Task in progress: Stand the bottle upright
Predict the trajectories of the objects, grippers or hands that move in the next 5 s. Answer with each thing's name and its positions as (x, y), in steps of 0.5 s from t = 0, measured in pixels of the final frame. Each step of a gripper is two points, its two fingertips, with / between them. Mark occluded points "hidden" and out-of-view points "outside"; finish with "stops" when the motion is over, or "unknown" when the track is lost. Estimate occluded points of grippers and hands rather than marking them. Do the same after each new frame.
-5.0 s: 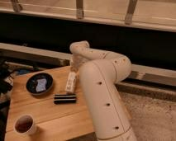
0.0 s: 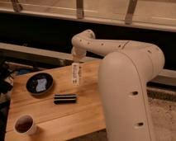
clear plastic bottle with white label: (76, 73) (76, 72) (75, 72) (75, 72) (72, 74) (73, 74) (71, 72) (70, 71) (68, 69) (66, 68) (64, 66)
robot's right gripper: (76, 60)/(77, 60) (75, 60)/(76, 60) (72, 59)/(73, 59) (71, 60)/(72, 59) (66, 63)/(67, 63) (67, 63)/(68, 62) (66, 62)/(67, 62) (60, 58)/(61, 58) (57, 56)/(58, 55) (57, 57)/(58, 57) (57, 57)/(57, 57)

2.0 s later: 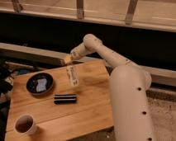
clear plastic bottle with white label: (72, 74) (73, 74) (71, 72) (70, 71) (68, 69) (66, 68) (64, 66) (64, 66) (63, 66) stops
robot's right gripper: (66, 63)/(67, 63) (67, 63)/(68, 62) (66, 62)/(67, 62) (60, 58)/(61, 58) (57, 56)/(58, 55) (57, 57)/(58, 57) (57, 57)/(57, 57) (54, 58)/(54, 58) stops

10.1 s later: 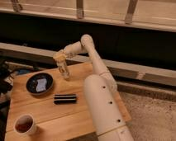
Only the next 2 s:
clear plastic bottle with white label: (63, 68) (66, 70) stops
robot's right gripper: (54, 60)/(54, 59) (57, 62)/(58, 61) (59, 63)/(59, 62) (58, 65)/(58, 61) (59, 67)/(59, 59)

